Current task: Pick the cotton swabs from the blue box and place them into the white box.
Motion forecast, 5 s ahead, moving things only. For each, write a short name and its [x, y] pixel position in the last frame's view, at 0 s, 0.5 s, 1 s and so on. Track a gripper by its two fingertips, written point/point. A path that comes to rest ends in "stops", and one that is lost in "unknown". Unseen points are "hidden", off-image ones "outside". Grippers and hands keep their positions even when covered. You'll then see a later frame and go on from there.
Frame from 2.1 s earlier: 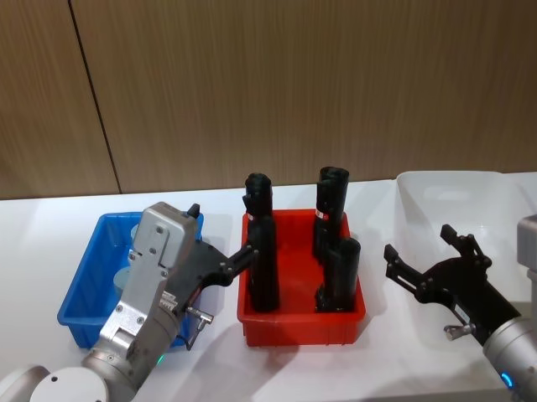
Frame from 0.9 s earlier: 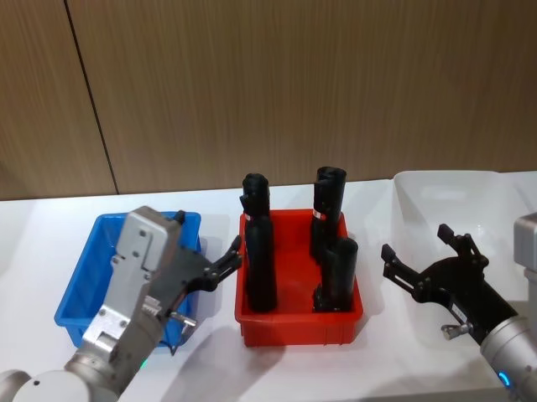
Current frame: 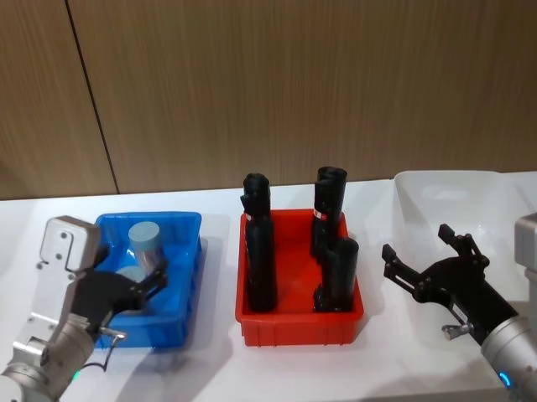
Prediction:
cotton swab jar with blue lid: [133, 291] [133, 291] [133, 291] [133, 291] [133, 283] [134, 276] [139, 265] [158, 239] [185, 232] [216, 245] [230, 263]
robot's left gripper: [105, 255]/[159, 270] [90, 271]/[141, 282] [90, 273]/[139, 281] [102, 278]/[149, 283] [111, 281]/[155, 285] [120, 279]/[151, 282] [123, 252]/[154, 258] [143, 219]/[174, 231] [176, 210]/[205, 226] [213, 220]/[236, 242] [230, 237]/[250, 261]

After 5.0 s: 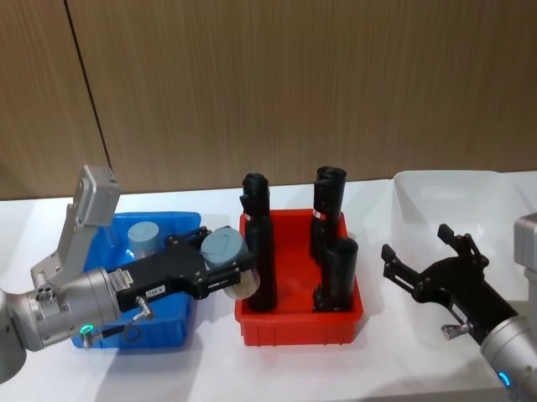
robot's right gripper: [386, 247]/[440, 228] [385, 247]/[439, 228] [377, 252]/[429, 230] [354, 265]/[400, 234] [321, 285]/[358, 245] [291, 296]/[323, 252] [271, 296]/[302, 253] [251, 294]/[281, 251] [230, 295]/[260, 251] [216, 296]/[246, 252] [211, 290]/[235, 255]

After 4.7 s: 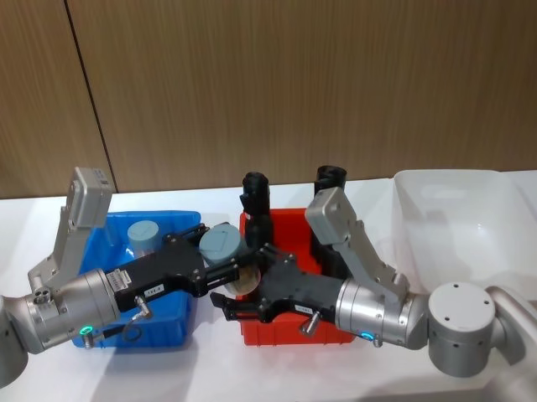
cotton swab jar with blue lid: [230, 260] [227, 260] [237, 258] [246, 255] [272, 247] [323, 232] [374, 217] [422, 221] [466, 251] [509, 281] [509, 291]
robot's right gripper: [212, 296]/[242, 251] [213, 287]/[232, 258] [212, 289]/[230, 259] [215, 288]/[234, 259] [249, 272]/[269, 245] [289, 261]/[310, 236] [344, 245]/[366, 223] [405, 215]/[431, 198] [454, 204]/[483, 193] [468, 214]/[509, 199] [464, 218]/[508, 201]

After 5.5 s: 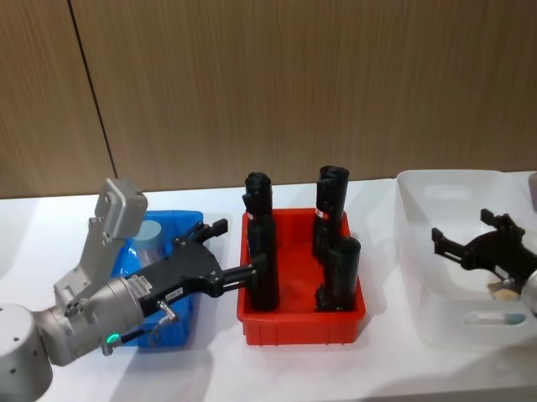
robot's left gripper: [222, 229]/[259, 263] [218, 227]/[261, 258] [211, 223]/[258, 252] [200, 217]/[252, 243] [194, 214]/[248, 239] stops
robot's right gripper: [433, 230]/[479, 211] [406, 241]/[455, 221] [388, 247]/[441, 227] [386, 248]/[440, 228] [386, 247]/[440, 228] [385, 248]/[439, 228] [375, 259]/[425, 238] [360, 266]/[406, 244] [344, 266]/[388, 244] [325, 265]/[366, 243] [313, 260]/[353, 237]

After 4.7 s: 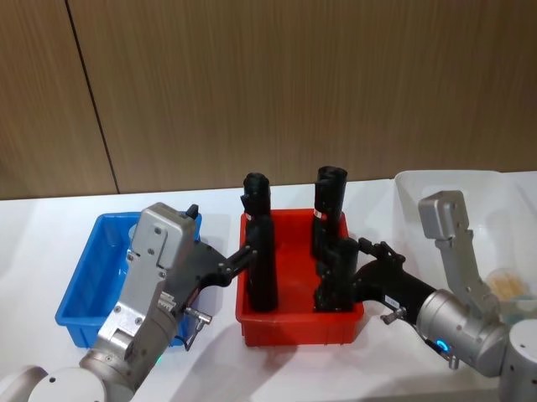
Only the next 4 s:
black garbage bag roll: [338, 278] [335, 276] [332, 275] [337, 248] [355, 191] [406, 167] [461, 164] [473, 196] [458, 237]
robot's right gripper: [318, 265]/[359, 242] [313, 254]/[348, 235] [319, 243]/[339, 232] [318, 223]/[335, 213] [344, 154]/[360, 146] [415, 97]/[432, 89] [462, 111]/[479, 105] [469, 152]/[485, 148] [458, 171]/[491, 163]

